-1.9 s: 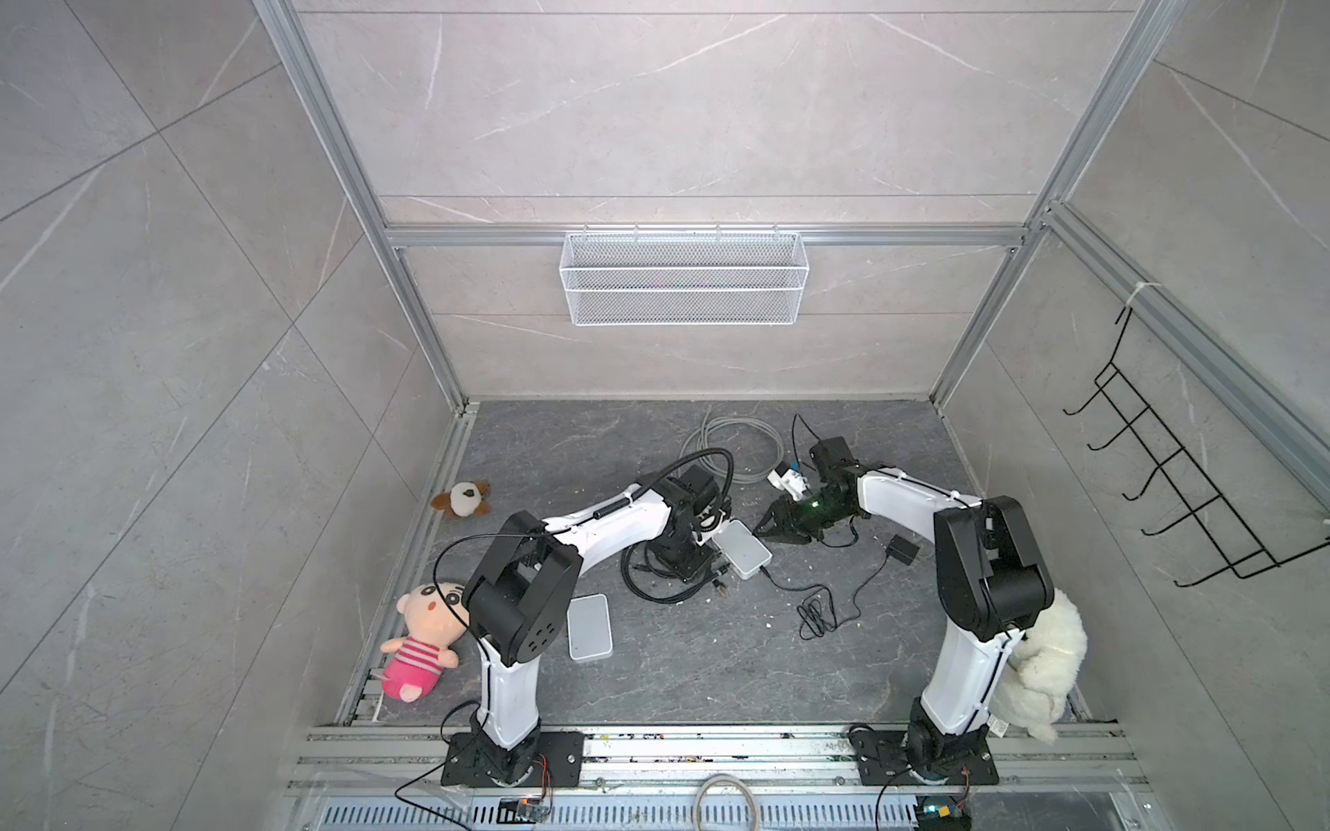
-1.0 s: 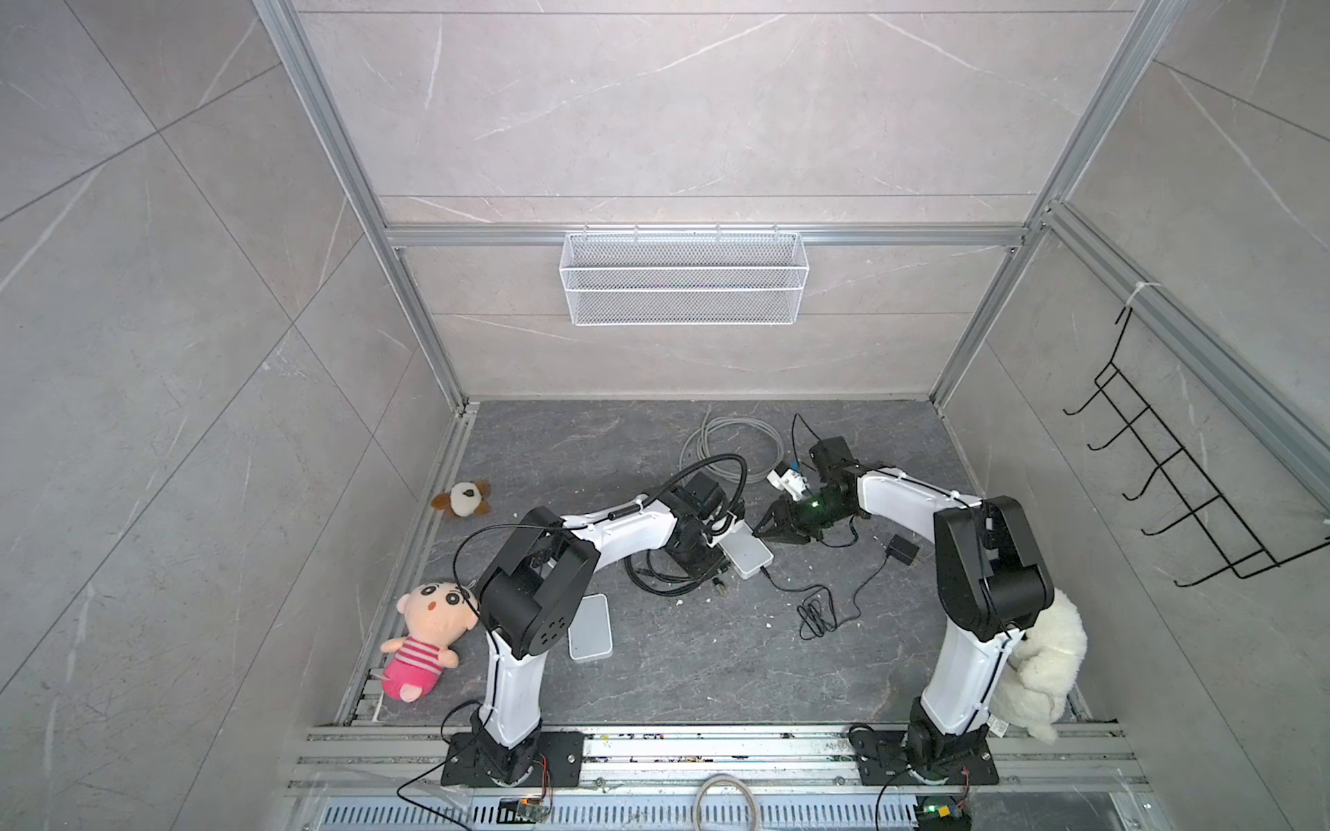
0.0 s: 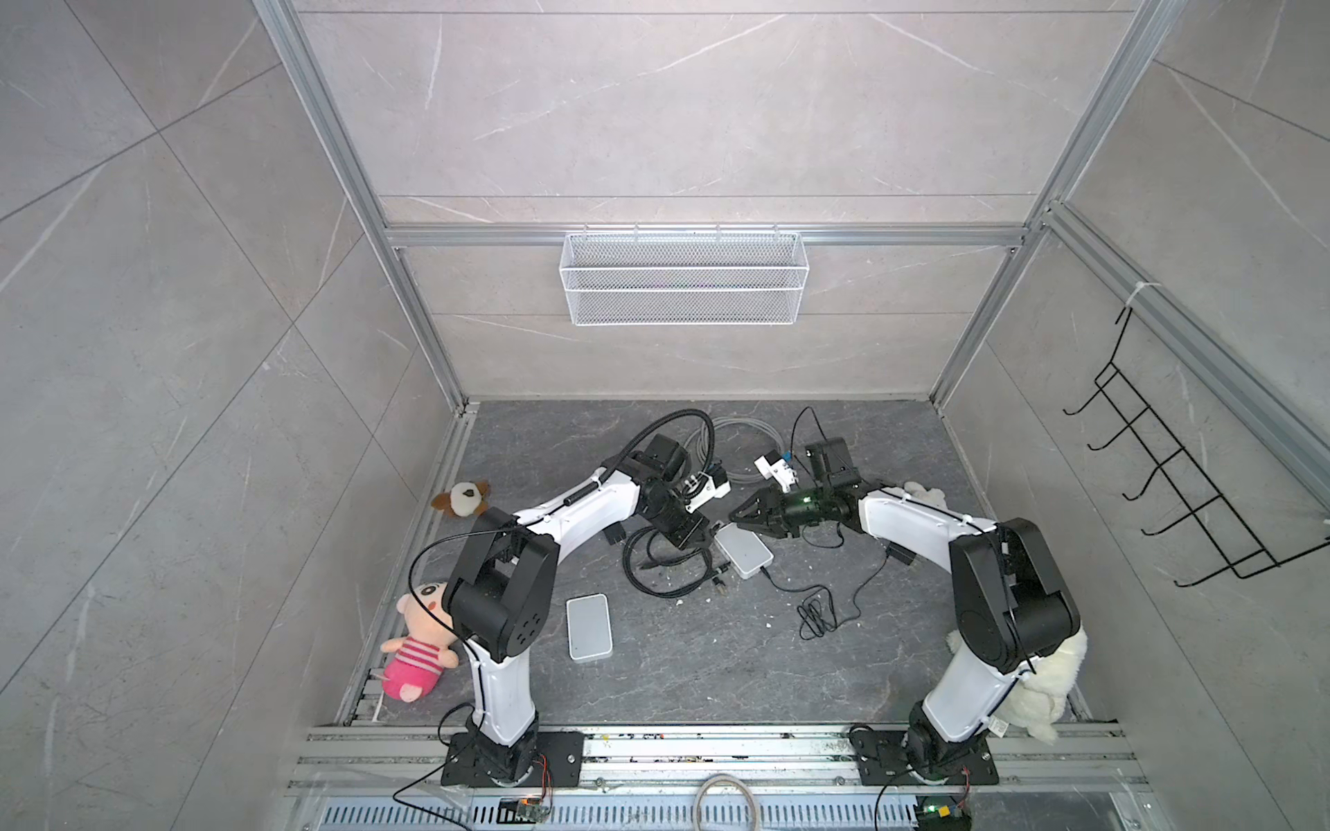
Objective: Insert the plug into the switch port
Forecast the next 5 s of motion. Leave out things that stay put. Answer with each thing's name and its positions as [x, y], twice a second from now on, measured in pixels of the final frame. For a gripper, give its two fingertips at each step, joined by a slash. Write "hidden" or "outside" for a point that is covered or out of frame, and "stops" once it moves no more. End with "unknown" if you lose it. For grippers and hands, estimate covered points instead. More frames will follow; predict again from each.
robot's left gripper: [706, 542]/[709, 545] [705, 540]/[708, 543] [706, 542]/[708, 544] [695, 531]/[707, 540] [700, 541]/[715, 555] [703, 549]/[707, 553] [707, 512]/[709, 515] [713, 520]/[714, 522] [719, 527]/[720, 529] stops
robot's right gripper: [730, 517]/[737, 524] [713, 525]/[721, 531] [705, 526]/[708, 529] [711, 527]/[714, 529] [714, 527]/[717, 529] [714, 525]/[717, 528] [745, 485]/[753, 492] [744, 497]/[748, 495] [736, 485]/[739, 484] [730, 492]/[730, 491] [743, 506]/[746, 510]

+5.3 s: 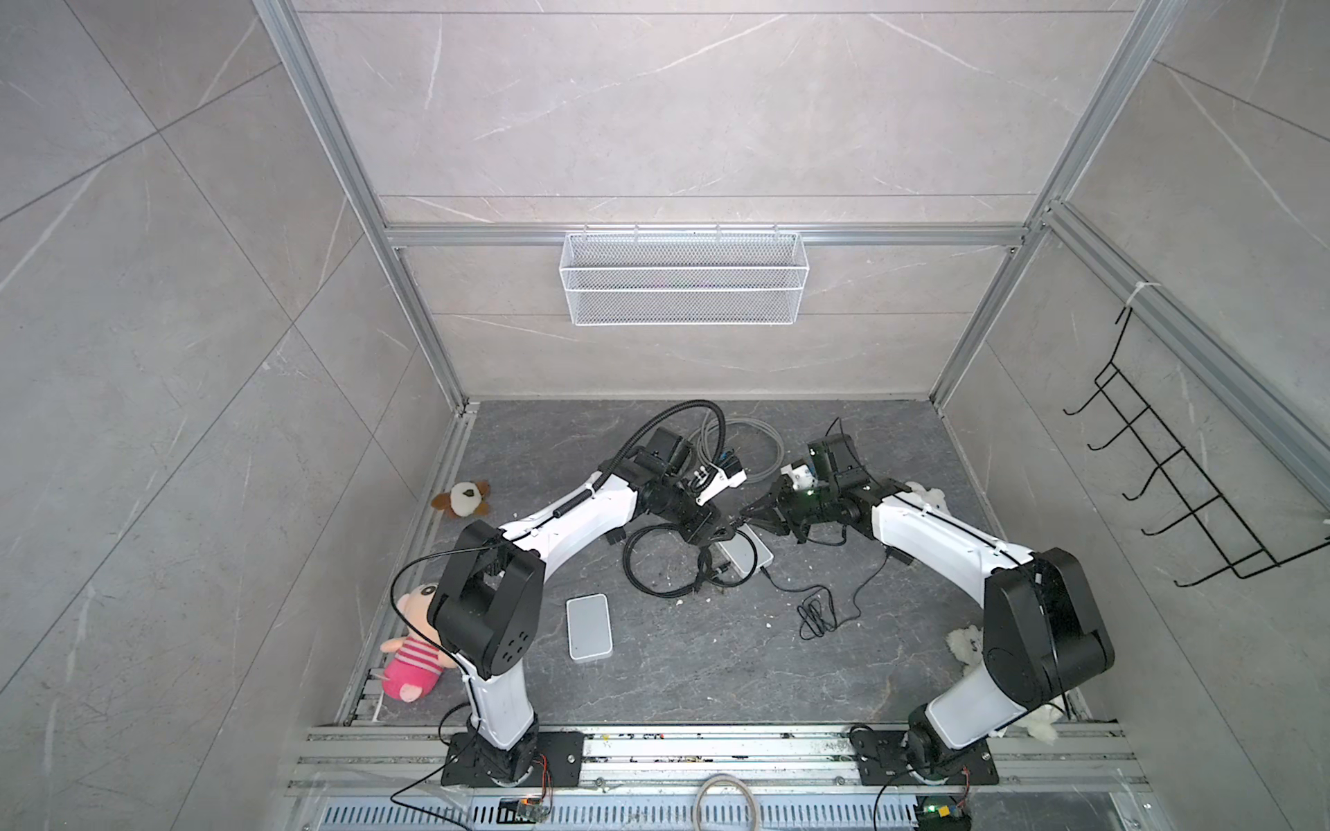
robot's left gripper: [719, 520]/[731, 535] [713, 520]/[725, 536] [717, 527]/[720, 531] [715, 529]/[717, 532] [715, 535]/[717, 537] [714, 533]/[717, 537] [713, 491]/[724, 503] [729, 504]/[743, 518] [734, 508]/[747, 522] [726, 515]/[738, 528] [722, 517]/[731, 528]
robot's right gripper: [743, 514]/[747, 519] [747, 514]/[750, 520] [752, 496]/[760, 512] [752, 481]/[758, 485] [737, 504]/[744, 506] stops

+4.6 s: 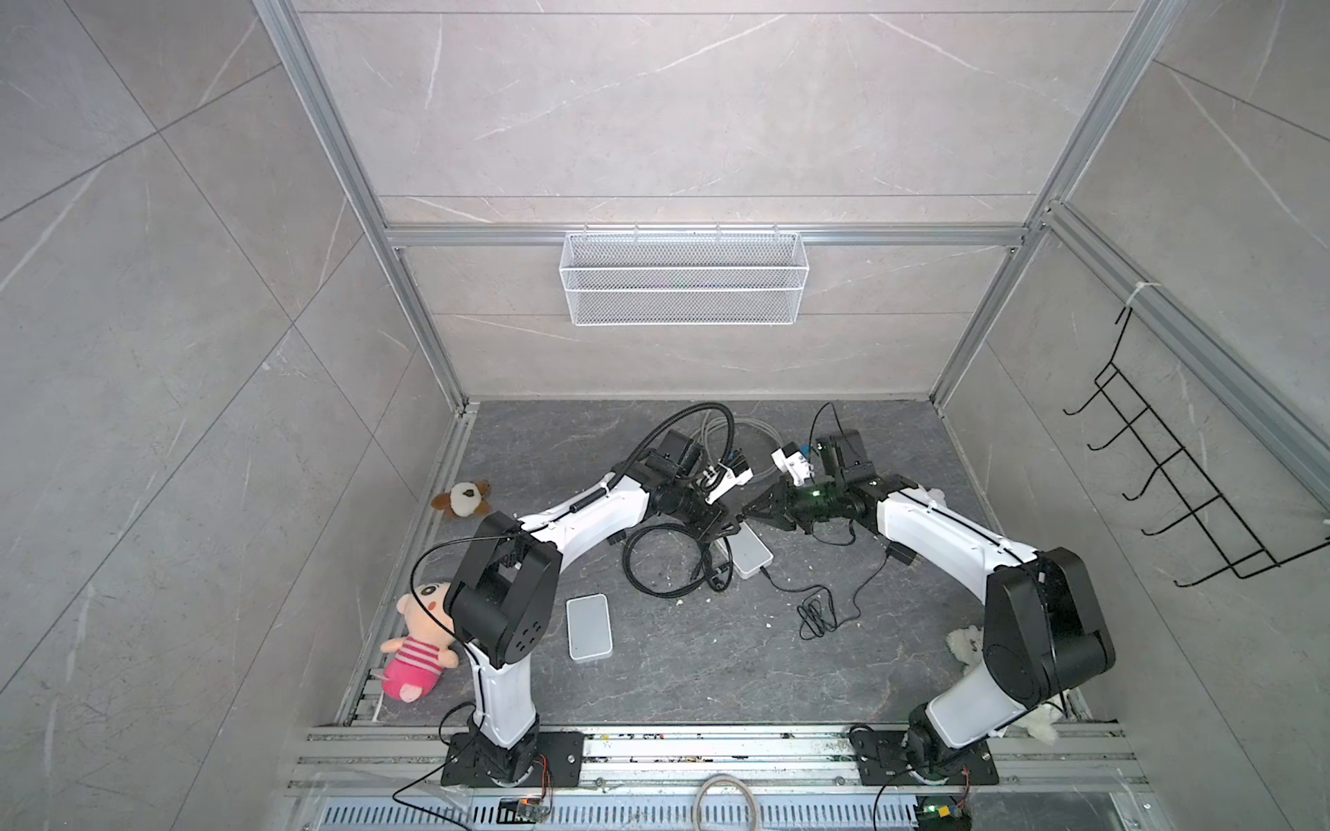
coiled black ethernet cable: [678, 559] [675, 559] [673, 571] [673, 573] [672, 574] [672, 578] [673, 590] [673, 591] [673, 589] stops
robot's left gripper: [724, 516]/[735, 529] [724, 518]/[731, 527] [723, 526]/[725, 529] [706, 528]/[708, 531] [681, 539]/[682, 541] [680, 524]/[682, 526] [686, 581]/[688, 583] [693, 576]/[695, 577] [694, 572]/[696, 574] [695, 564]/[696, 565] [688, 560]/[690, 561]
robot's right gripper: [745, 511]/[747, 513] [744, 510]/[746, 512] [741, 503]/[749, 511] [753, 497]/[763, 505] [758, 523]/[772, 527] [763, 532]/[779, 536] [753, 536]/[768, 539] [739, 533]/[754, 534] stops

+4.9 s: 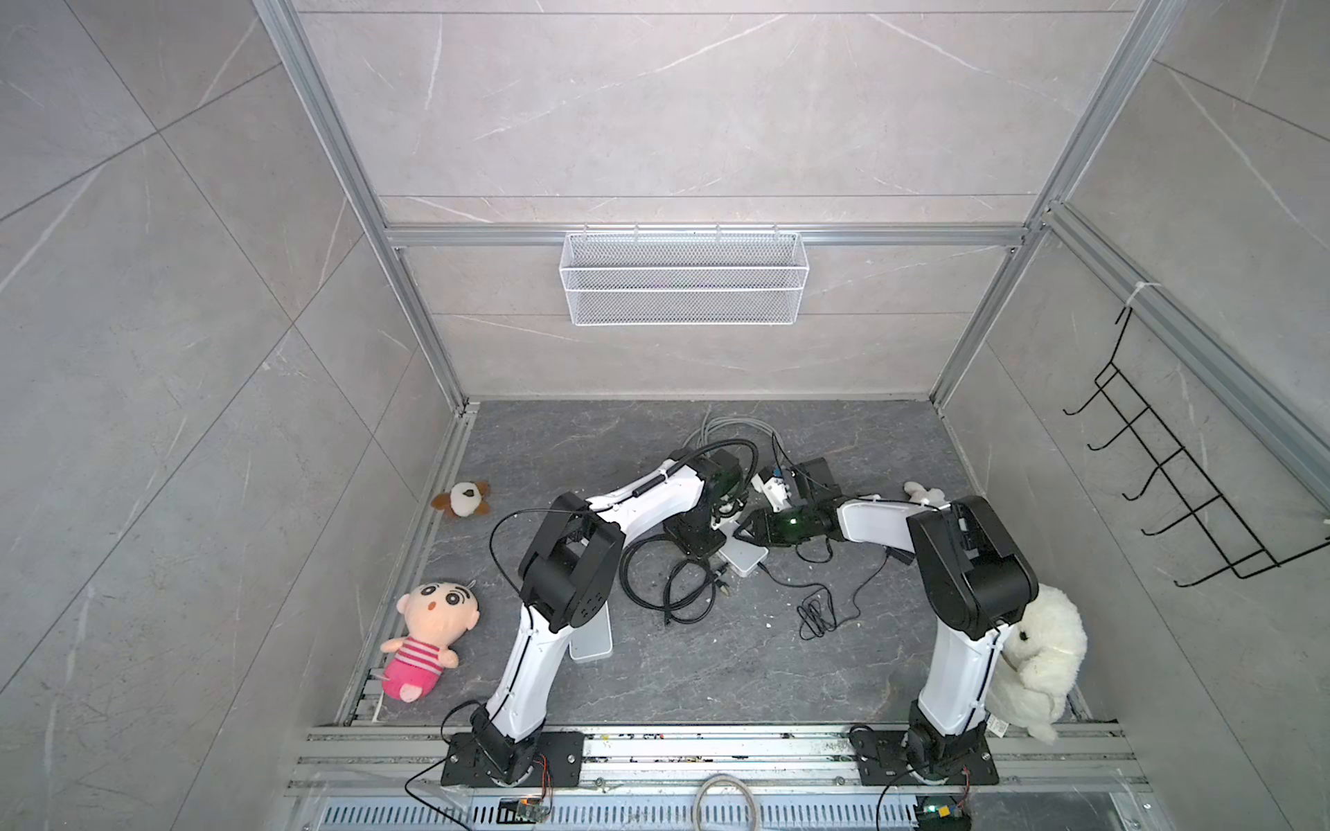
coiled black ethernet cable: [671, 580] [671, 581] [671, 582] [670, 579] [667, 574] [666, 566] [666, 560] [665, 549] [665, 553] stops

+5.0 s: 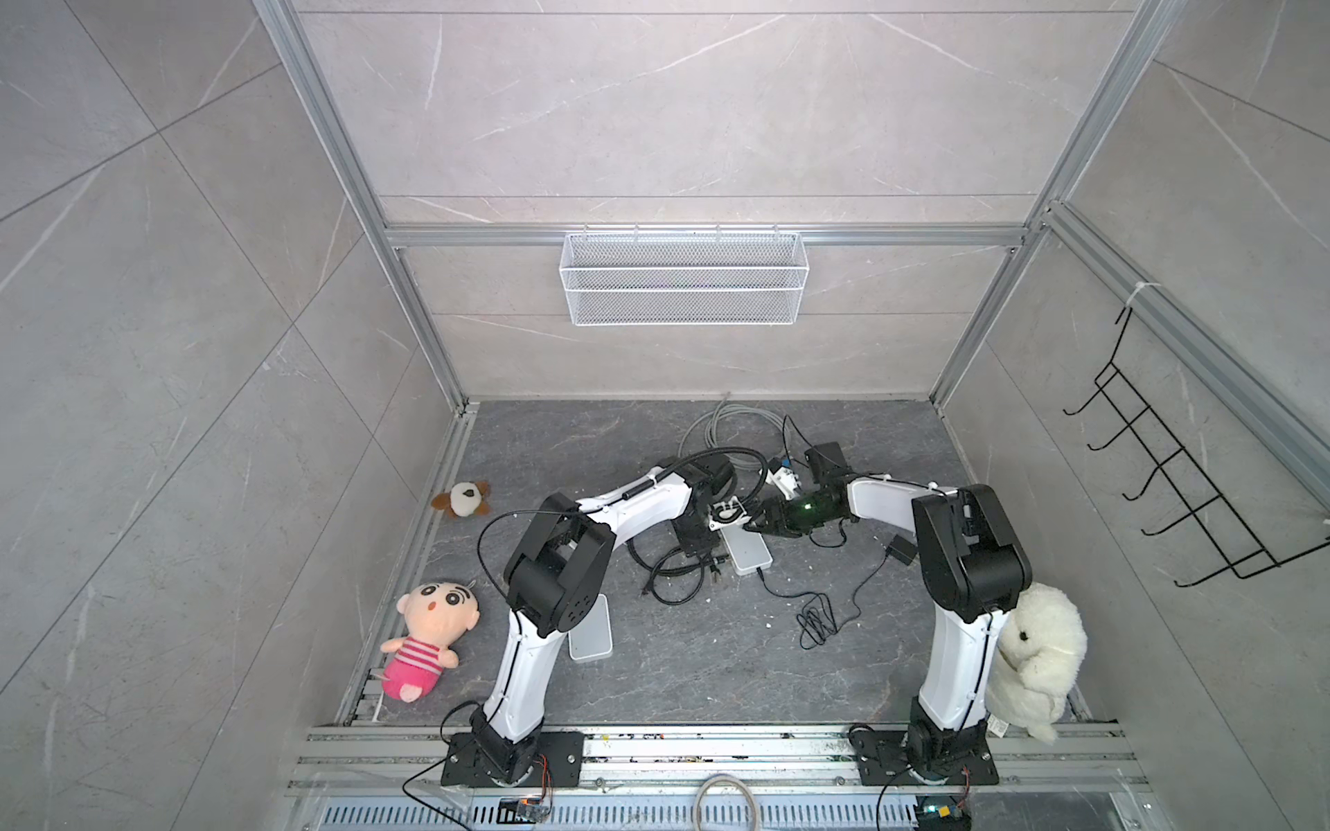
coiled black ethernet cable: [669, 561] [669, 559] [669, 557] [668, 553] [665, 548] [662, 543] stops
robot's left gripper: [697, 542]/[699, 546] [697, 542]/[698, 546] [698, 543]/[699, 548] [697, 539]/[698, 544] [698, 533]/[699, 539] [696, 532]/[697, 537] [696, 532]/[697, 536] [696, 529]/[697, 534] [695, 526]/[697, 533] [686, 507]/[692, 520] [643, 470]/[679, 498]

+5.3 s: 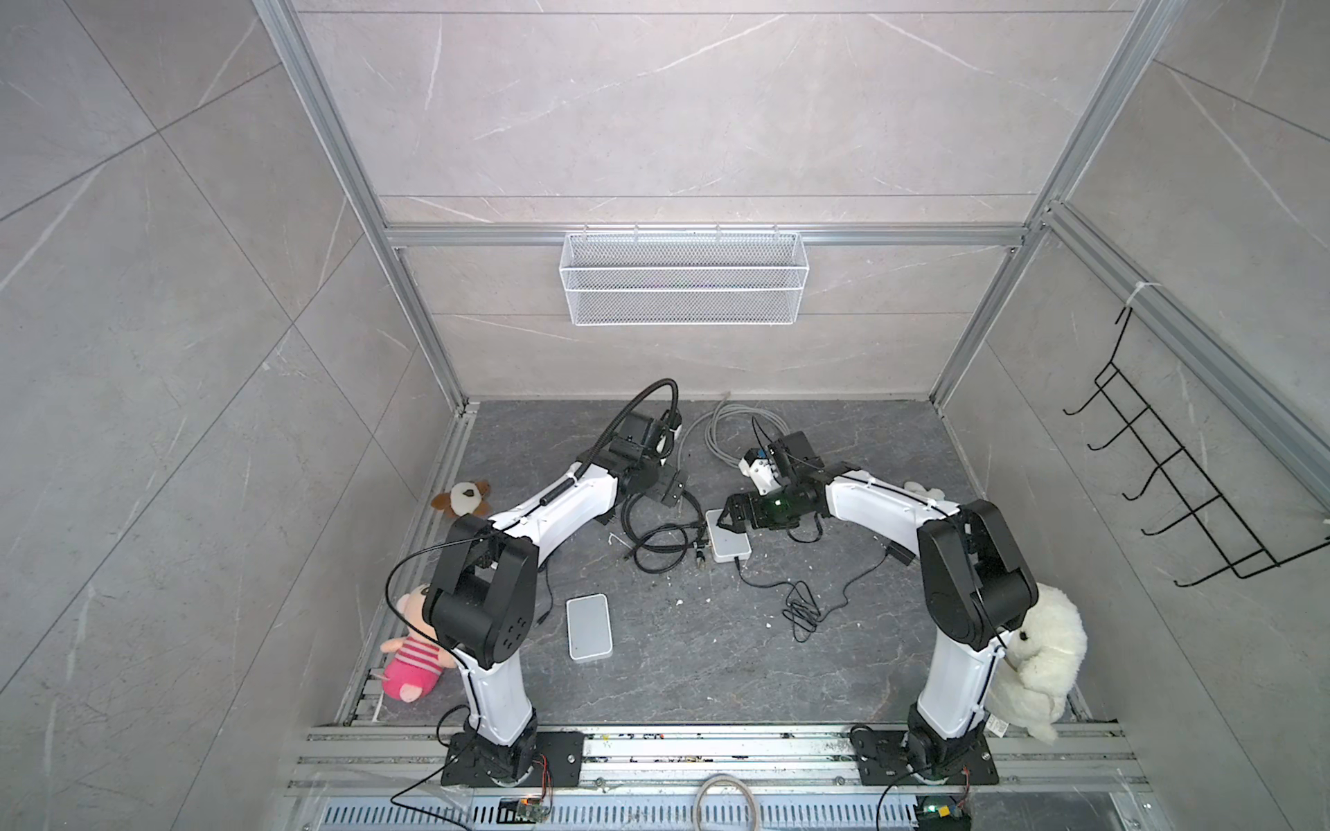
coiled black ethernet cable: [663, 534] [663, 534] [663, 534] [663, 534] [663, 534] [663, 534] [663, 535] [673, 530] [714, 490] [772, 461] [839, 451]
small white network switch: [727, 534] [728, 535] [729, 536] [729, 536] [729, 536] [729, 536] [731, 538] [744, 536] [786, 512] [833, 501] [879, 505]
robot's left gripper: [635, 460]/[677, 482] [620, 449]/[666, 465] [622, 452]/[667, 468] [623, 456]/[668, 471] [623, 457]/[668, 472] [623, 457]/[668, 472] [623, 457]/[668, 472] [623, 457]/[667, 472] [623, 457]/[667, 472] [611, 448]/[658, 462] [604, 439]/[653, 451]
robot's right gripper: [720, 524]/[758, 521] [708, 532]/[749, 523] [705, 523]/[747, 517] [703, 521]/[741, 516] [706, 521]/[740, 516] [700, 524]/[741, 517] [708, 530]/[742, 521] [713, 536]/[745, 526] [738, 499]/[770, 498] [823, 470]/[856, 484] [879, 481]/[906, 509]

